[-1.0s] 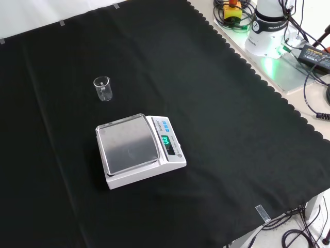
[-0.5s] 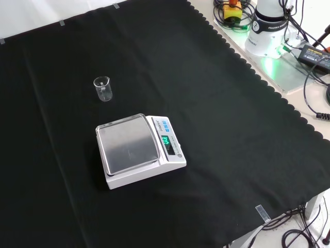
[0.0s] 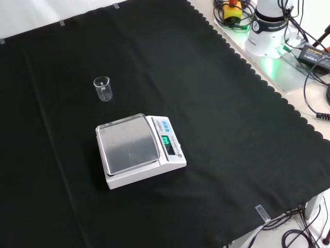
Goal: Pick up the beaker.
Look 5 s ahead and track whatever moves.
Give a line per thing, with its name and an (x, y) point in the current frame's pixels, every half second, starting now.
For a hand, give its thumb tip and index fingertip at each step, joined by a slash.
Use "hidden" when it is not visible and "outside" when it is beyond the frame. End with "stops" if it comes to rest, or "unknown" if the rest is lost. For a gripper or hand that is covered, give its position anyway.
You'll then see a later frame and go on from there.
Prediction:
white five-fingered robot hand: outside (163, 7)/(117, 0) (141, 20)/(93, 14) (110, 8)/(62, 0) (110, 32)/(65, 23) (108, 41)/(66, 32) (106, 51)/(66, 42) (103, 61)/(67, 52) (100, 75)/(67, 65) (102, 86)/(70, 76) (109, 92)/(80, 84)

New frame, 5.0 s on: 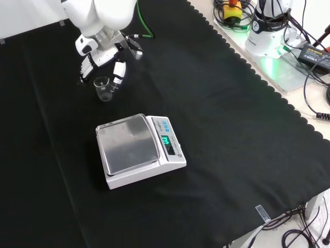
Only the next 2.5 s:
clear glass beaker: (103, 89) (105, 88) (107, 87) (110, 84) (112, 81) (113, 76)
white five-fingered robot hand: (109, 92)/(80, 84) (112, 92)/(91, 88) (112, 91)/(95, 89) (114, 88)/(96, 87) (116, 85)/(98, 85) (117, 80)/(96, 81)

